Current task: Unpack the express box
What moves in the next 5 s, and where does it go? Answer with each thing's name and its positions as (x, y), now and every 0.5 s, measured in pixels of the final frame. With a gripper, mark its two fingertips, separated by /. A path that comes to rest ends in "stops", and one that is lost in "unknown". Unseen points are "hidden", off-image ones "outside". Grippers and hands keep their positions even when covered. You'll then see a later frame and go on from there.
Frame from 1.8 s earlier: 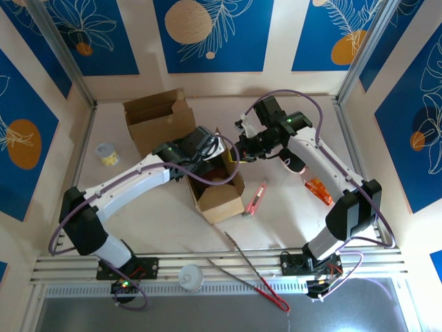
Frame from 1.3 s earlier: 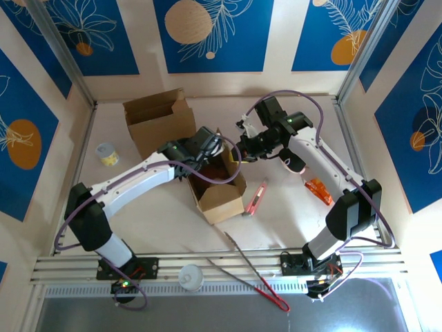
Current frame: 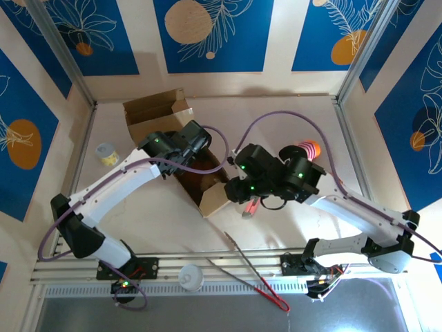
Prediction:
open cardboard express box: (202, 174) (197, 170) (192, 167) (190, 166) (196, 173) (199, 177) (201, 178) (201, 178) (201, 175) stops
brown plush lion: (204, 176) hidden hidden hidden (198, 176) (199, 177) hidden hidden hidden (215, 143) (238, 140)
robot's left gripper: (177, 151)/(177, 151) (178, 149)/(178, 150) (168, 145)/(168, 145) (165, 146)/(165, 146) (177, 152)/(177, 152) (182, 153)/(182, 153) (183, 154)/(183, 154) (183, 155)/(183, 155) (180, 153)/(180, 153) (171, 156)/(172, 157) (168, 164)/(168, 164)
robot's right gripper: (228, 191)/(234, 189) (206, 184)/(210, 182) (192, 173)/(204, 167) (189, 167)/(203, 159) (197, 171)/(209, 160) (202, 179)/(213, 167) (201, 173)/(216, 160) (205, 171)/(210, 167) (212, 171)/(212, 171) (221, 155)/(221, 155) (279, 85)/(280, 85)

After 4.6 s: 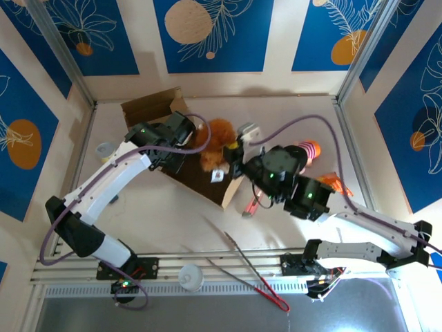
brown plush lion: (215, 143) (244, 140) (260, 138) (257, 137) (260, 136) (268, 132) (263, 127) (260, 121) (262, 115) (264, 109) (263, 110)
robot's left gripper: (169, 159)/(169, 159) (168, 163)/(169, 163) (169, 157)/(169, 157) (162, 149)/(185, 154) (152, 118)/(182, 123) (151, 129)/(180, 134) (157, 130)/(186, 135) (169, 130)/(195, 136) (227, 96)/(245, 113) (247, 98)/(261, 113) (256, 105)/(256, 106)
robot's right gripper: (225, 142)/(226, 141) (277, 91)/(278, 91) (261, 136)/(261, 136) (257, 131)/(265, 132) (260, 108)/(285, 110) (261, 124)/(283, 126) (255, 131)/(277, 134) (263, 102)/(282, 108) (264, 85)/(280, 92) (260, 90)/(274, 97) (259, 89)/(272, 96)

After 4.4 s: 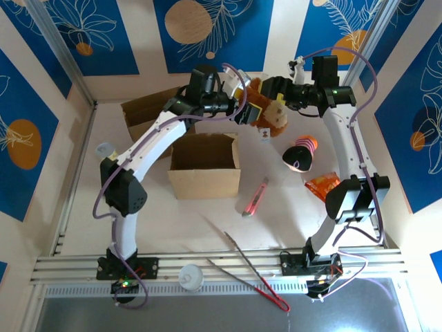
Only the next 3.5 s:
brown plush lion: (264, 109) (263, 110) (262, 111) (258, 129) (254, 138) (252, 141) stops
striped plush doll with black hat: (300, 154) (300, 154) (300, 154) (300, 154) (300, 154) (299, 151) (297, 143) (294, 139)
robot's left gripper: (246, 95)/(261, 110) (252, 103)/(259, 110) (253, 99)/(253, 99) (247, 118)/(253, 120) (237, 94)/(257, 101) (122, 106)/(155, 108) (125, 160)/(150, 160) (125, 159)/(149, 158)
robot's right gripper: (260, 90)/(275, 97) (258, 90)/(272, 96) (274, 83)/(288, 89) (283, 96)/(299, 103) (287, 124)/(304, 133) (285, 163)/(308, 166) (282, 160)/(303, 161) (279, 153)/(301, 152)

